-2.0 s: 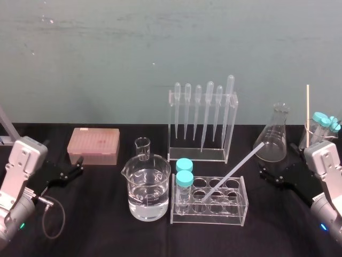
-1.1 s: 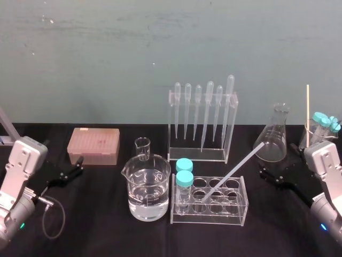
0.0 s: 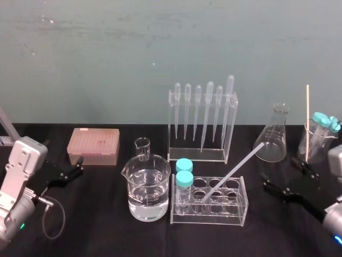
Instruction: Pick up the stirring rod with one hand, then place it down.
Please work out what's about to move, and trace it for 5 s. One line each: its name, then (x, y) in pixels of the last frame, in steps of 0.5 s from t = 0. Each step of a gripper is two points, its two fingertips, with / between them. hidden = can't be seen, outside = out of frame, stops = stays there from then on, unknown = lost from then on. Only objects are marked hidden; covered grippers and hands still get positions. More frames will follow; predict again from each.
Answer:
translucent white stirring rod: (233, 172) (233, 172) (233, 172) (233, 172) (233, 172) (233, 172) (233, 172) (232, 171) (234, 155) (235, 138) (236, 125)
robot's right gripper: (261, 172)/(289, 159) (260, 173)/(278, 168) (236, 158)/(250, 157) (228, 153)/(243, 154) (228, 154)/(244, 155) (231, 153)/(240, 154) (236, 154)/(239, 155) (235, 153)/(236, 153) (224, 150)/(226, 149) (227, 129)/(229, 127) (231, 110)/(232, 108)

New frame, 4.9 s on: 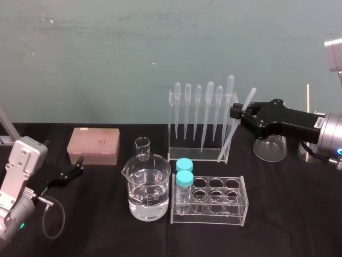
translucent white stirring rod: (236, 125) (236, 125) (235, 127) (235, 128) (236, 130) (235, 132) (234, 135) (233, 138) (230, 146) (227, 152) (224, 157)
robot's right gripper: (231, 110)/(232, 108) (230, 110)/(231, 108) (229, 113)/(230, 111) (229, 113)/(231, 111) (230, 114)/(232, 112) (229, 117)/(231, 115) (228, 119)/(229, 117) (227, 123)/(228, 121) (224, 131)/(225, 130) (220, 138)/(221, 136) (217, 144)/(218, 142)

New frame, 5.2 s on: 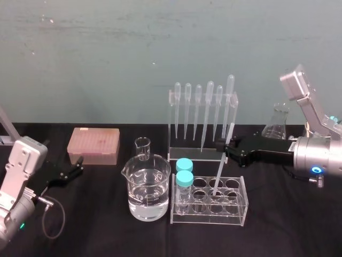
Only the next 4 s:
translucent white stirring rod: (223, 159) (221, 165) (222, 167) (219, 170) (216, 172) stops
robot's right gripper: (216, 145)/(218, 143) (214, 152)/(215, 150) (214, 155)/(216, 153) (209, 157)/(216, 149) (206, 161)/(220, 145) (208, 167)/(223, 149) (238, 172)/(255, 154) (264, 165)/(292, 156) (259, 169)/(286, 160)

